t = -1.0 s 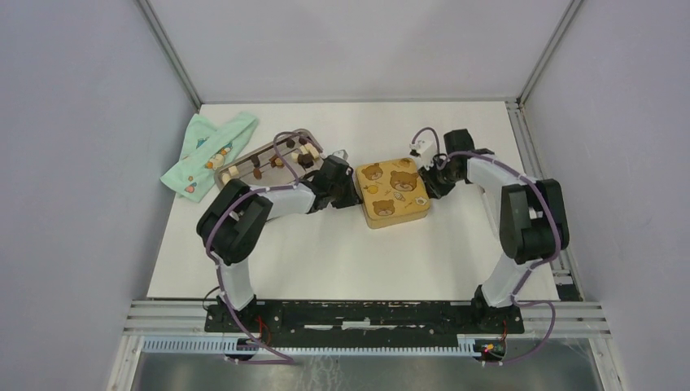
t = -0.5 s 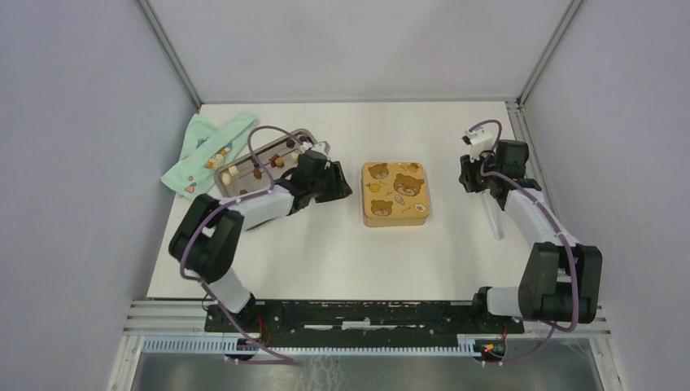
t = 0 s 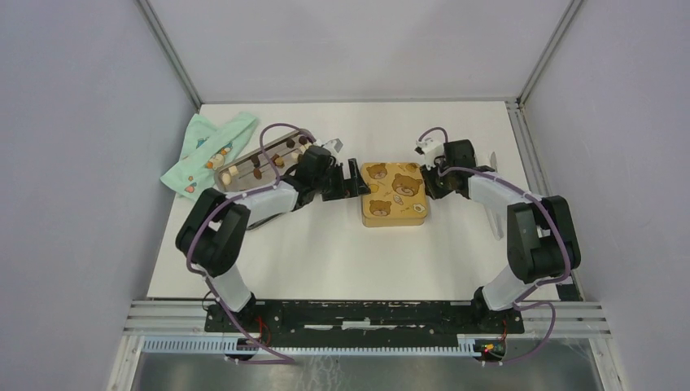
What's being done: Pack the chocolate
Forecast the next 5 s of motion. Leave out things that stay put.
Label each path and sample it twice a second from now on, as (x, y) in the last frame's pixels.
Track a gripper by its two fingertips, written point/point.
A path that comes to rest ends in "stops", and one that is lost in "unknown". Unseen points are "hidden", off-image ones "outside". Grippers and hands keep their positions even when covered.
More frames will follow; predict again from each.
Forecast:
yellow bear-print tin: (395, 193) (393, 194) (391, 194) (401, 198) (412, 204) (420, 208) stops
robot's left gripper: (347, 194)/(369, 191) (357, 196)/(371, 194) (361, 195)/(367, 193) (366, 196)/(371, 195) (374, 204)/(379, 203) (397, 234)/(409, 233) (364, 214)/(369, 214) (347, 220)/(353, 220) (330, 210)/(345, 212) (304, 168)/(332, 174) (284, 153)/(315, 159)
robot's right gripper: (426, 192)/(429, 189) (421, 192)/(425, 189) (432, 173)/(436, 169) (387, 167)/(388, 165) (398, 176)/(400, 174) (438, 180)/(440, 177) (426, 182)/(428, 180) (406, 181)/(407, 178) (402, 190)/(404, 186) (451, 158)/(479, 133) (454, 145)/(488, 121)

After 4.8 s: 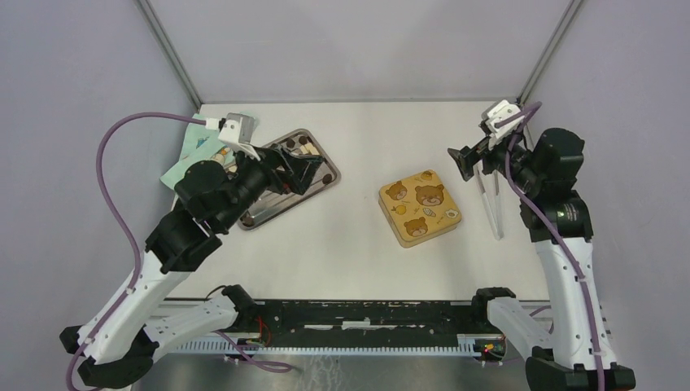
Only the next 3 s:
robot's left gripper: (291, 150)/(321, 156) (265, 156)/(295, 160) (264, 160)/(295, 164) (265, 164)/(296, 168) (268, 166)/(298, 171) stops
robot's right gripper: (450, 148)/(481, 122) (460, 137)/(497, 120) (455, 142)/(491, 125) stops

